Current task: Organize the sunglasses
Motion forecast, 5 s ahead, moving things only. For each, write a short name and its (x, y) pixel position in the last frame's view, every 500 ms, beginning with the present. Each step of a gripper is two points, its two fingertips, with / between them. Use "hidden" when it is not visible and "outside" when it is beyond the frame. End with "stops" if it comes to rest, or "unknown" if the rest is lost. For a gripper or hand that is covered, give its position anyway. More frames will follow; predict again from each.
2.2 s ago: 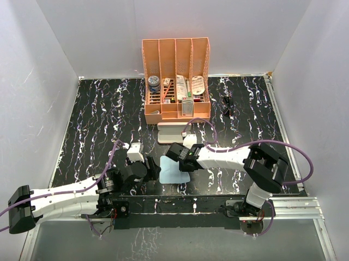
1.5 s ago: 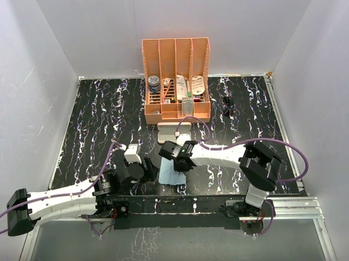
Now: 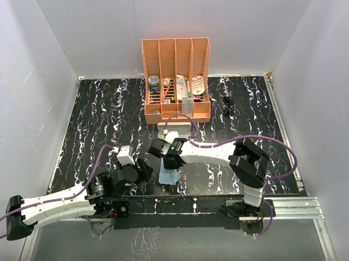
robot's right gripper: (171, 167)/(172, 167) (170, 168)/(170, 168) (168, 168)/(169, 168) (165, 167)/(166, 167) (165, 167)/(166, 167) (163, 169)/(166, 168) (160, 169)/(165, 169) (159, 170)/(165, 169) (161, 169)/(169, 168) (174, 170)/(180, 170) (175, 175)/(179, 174)

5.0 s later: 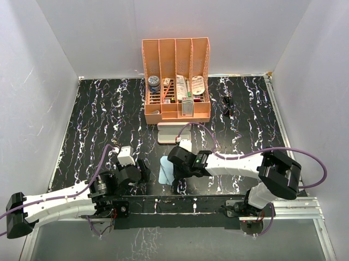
robot's right gripper: (175, 175)/(179, 174) (171, 176)/(176, 175) (172, 177)/(176, 176) (171, 177)/(174, 177) (173, 177)/(174, 177) (174, 177)/(175, 177) (170, 175)/(171, 175) (165, 178)/(166, 178) (163, 179)/(164, 179) (159, 177)/(161, 177) (160, 178)/(161, 177)

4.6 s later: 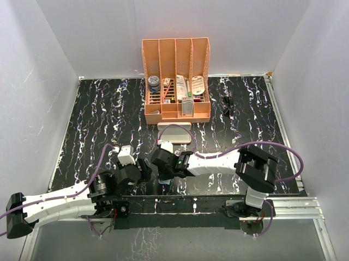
robot's left gripper: (139, 170)/(151, 169) (139, 170)/(151, 169) (139, 170)/(151, 169) (139, 170)/(151, 169) (139, 170)/(151, 169) (144, 170)/(151, 169) (155, 173)/(156, 173) (159, 176)/(159, 176) stops
robot's right gripper: (160, 177)/(161, 177) (162, 178)/(163, 178) (162, 179)/(163, 179) (160, 179)/(164, 178) (160, 177)/(163, 177) (165, 177)/(167, 177) (167, 175)/(168, 174) (171, 168)/(172, 168) (171, 168)/(172, 168) (171, 167)/(171, 167) (164, 165)/(165, 165)

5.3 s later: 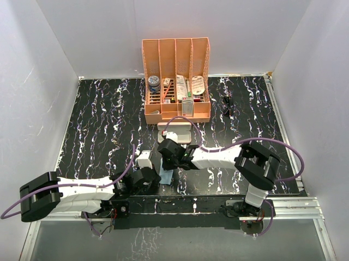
robot's right gripper: (163, 166)/(164, 166) (163, 163)/(164, 163) (165, 159)/(166, 159) (166, 157)/(166, 157) (169, 164)/(170, 164) (169, 161)/(171, 161) (165, 164)/(166, 164) (162, 169)/(163, 169) stops

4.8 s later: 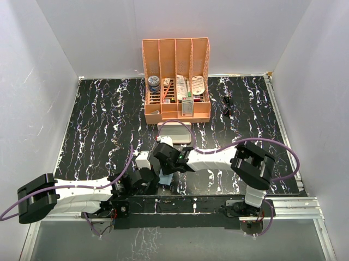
robot's left gripper: (159, 178)/(159, 178) (159, 178)/(159, 178) (159, 178)/(159, 178) (159, 178)/(159, 178) (158, 178)/(159, 178) (154, 174)/(155, 174) (159, 173)/(160, 173) (162, 173)/(162, 173) stops
robot's right gripper: (164, 170)/(164, 170) (164, 167)/(164, 167) (164, 161)/(165, 161) (167, 154)/(168, 154) (170, 154)/(171, 154) (174, 153)/(175, 153) (176, 156)/(177, 156) (176, 161)/(177, 161) (175, 164)/(176, 164) (172, 172)/(173, 171) (165, 177)/(166, 176)

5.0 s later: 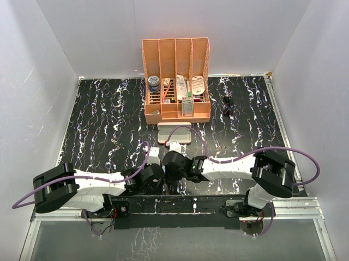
robot's right gripper: (165, 177)/(166, 176) (165, 180)/(166, 179) (166, 178)/(166, 178) (175, 175)/(176, 175) (176, 172)/(176, 172) (173, 166)/(173, 166) (171, 169)/(171, 169) (174, 172)/(175, 171) (177, 160)/(178, 159) (178, 153)/(179, 153) (175, 155)/(177, 155)

